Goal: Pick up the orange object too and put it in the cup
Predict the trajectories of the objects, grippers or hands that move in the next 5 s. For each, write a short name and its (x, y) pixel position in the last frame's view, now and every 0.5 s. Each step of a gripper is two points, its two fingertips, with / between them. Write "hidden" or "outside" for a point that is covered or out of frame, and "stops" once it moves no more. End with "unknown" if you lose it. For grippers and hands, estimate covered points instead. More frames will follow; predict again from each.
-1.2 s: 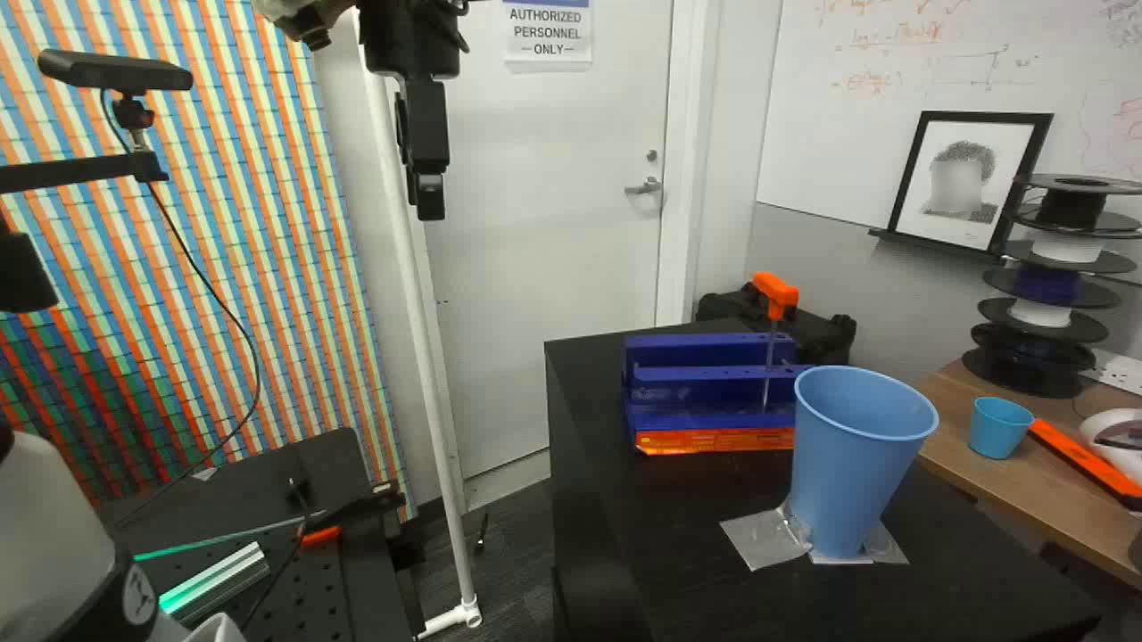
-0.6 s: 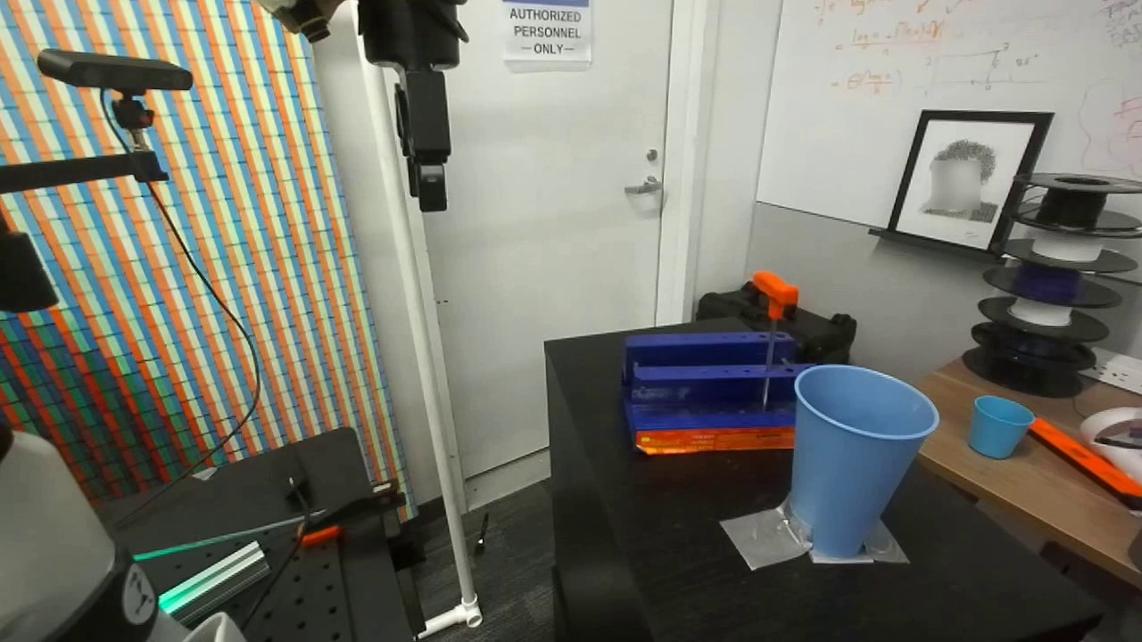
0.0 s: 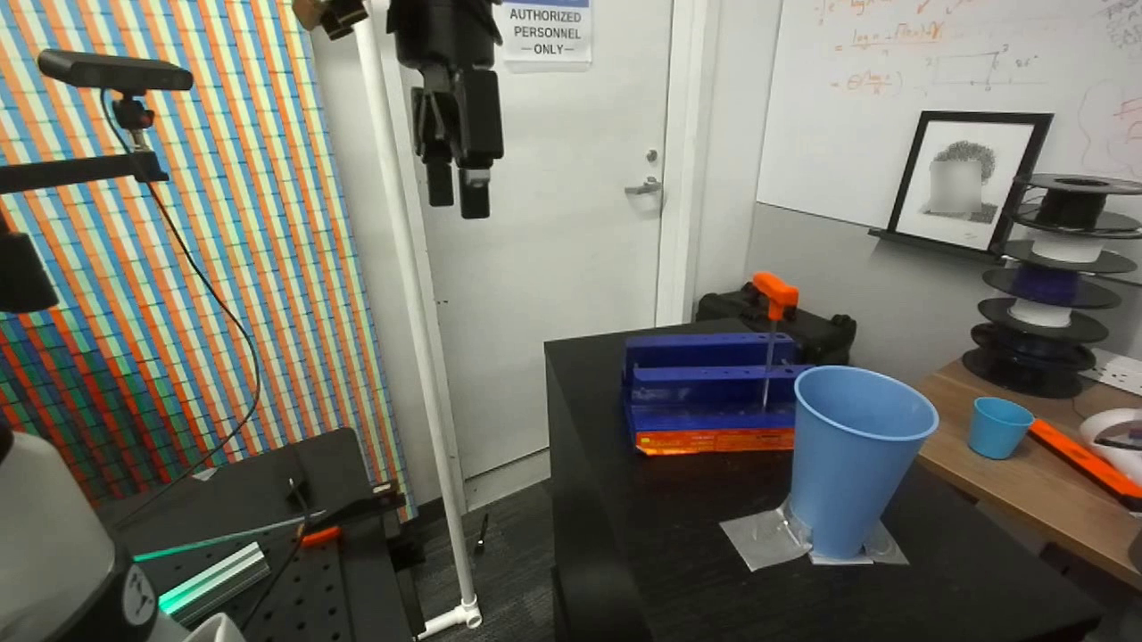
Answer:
orange T-handle hex key: (773, 326) (773, 326) (773, 326) (774, 327) (776, 328) (798, 334) (812, 338) (812, 339) (811, 339) (808, 339) (805, 310)
blue tool rack with orange base: (714, 392) (714, 392) (714, 392) (714, 392) (714, 392) (732, 401) stops
gripper: (477, 218)/(444, 209) (634, 200)/(546, 198) (790, 224)/(676, 231) (869, 241)/(761, 254) (859, 281)/(766, 291) (818, 294)/(772, 299) (818, 297)/(786, 303) (838, 268)/(749, 285) (843, 286)/(744, 303) (828, 316)/(781, 323) (822, 313)/(798, 317)

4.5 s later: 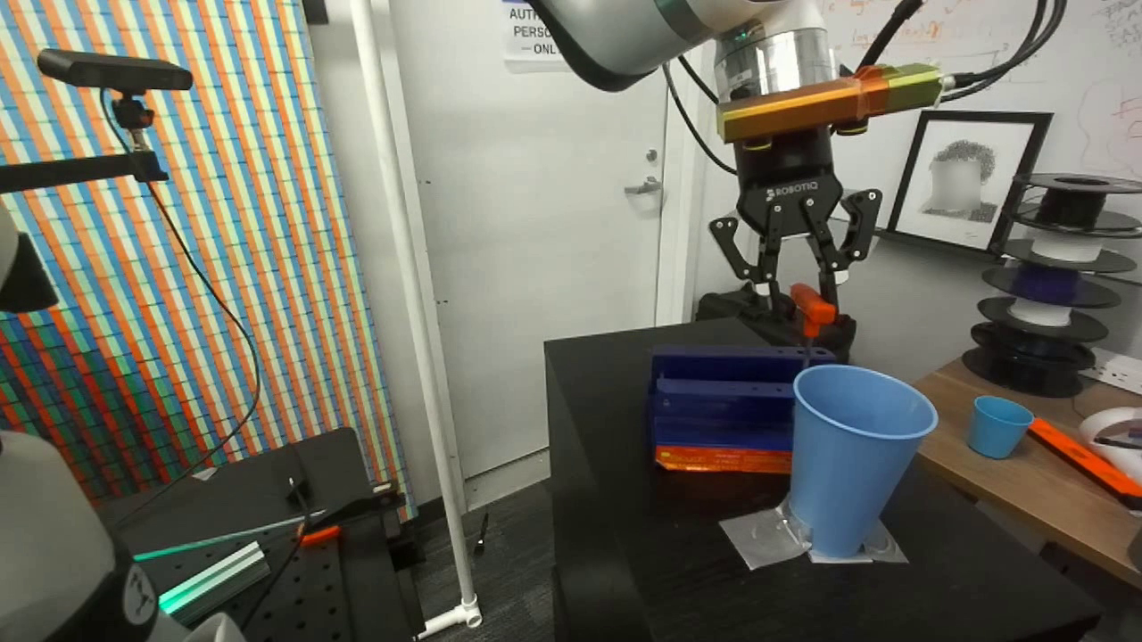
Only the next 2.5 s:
orange T-handle hex key: (808, 341) (805, 312) (802, 286) (797, 278) (792, 269) (789, 264)
gripper: (829, 315)/(778, 323) (822, 315)/(798, 319) (815, 240)/(791, 247) (801, 138)/(777, 149) (796, 155)/(766, 165) (814, 245)/(779, 252)

